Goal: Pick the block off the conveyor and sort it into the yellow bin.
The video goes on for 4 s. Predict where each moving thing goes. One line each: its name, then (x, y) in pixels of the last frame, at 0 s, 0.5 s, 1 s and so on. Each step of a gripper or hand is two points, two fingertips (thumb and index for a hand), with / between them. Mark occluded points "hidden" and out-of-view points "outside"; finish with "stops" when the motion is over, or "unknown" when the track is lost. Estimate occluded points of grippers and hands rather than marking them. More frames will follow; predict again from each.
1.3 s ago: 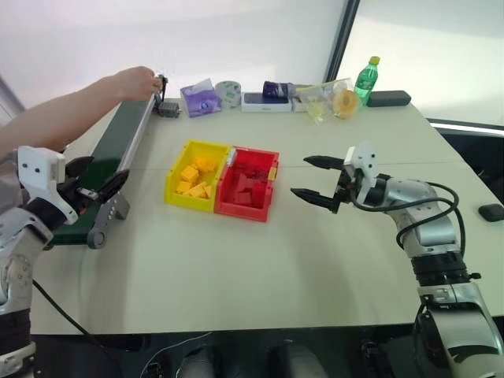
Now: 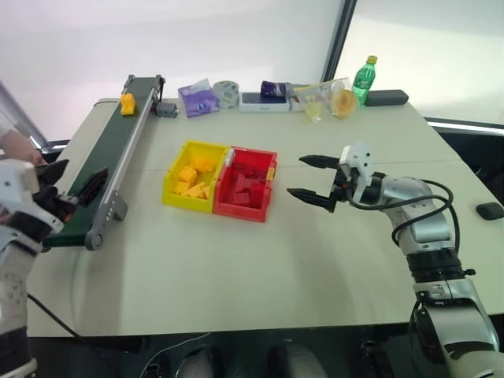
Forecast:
yellow toy block: (128, 104) (126, 115) (117, 128) (111, 143) (100, 160) (89, 178) (100, 170) (162, 157) (202, 157)
left gripper: (68, 160)/(107, 168) (17, 209)/(69, 203) (35, 199)/(79, 197) (44, 185)/(86, 183) (56, 184)/(91, 183) (68, 184)/(96, 182) (89, 167)/(114, 166) (153, 153)/(176, 152) (193, 153)/(213, 153)
human hand: (42, 161)/(38, 168) (52, 158)/(45, 166) (50, 164)/(43, 172) (51, 167)/(44, 176) outside outside outside (55, 167)/(48, 177) (55, 167)/(48, 177)

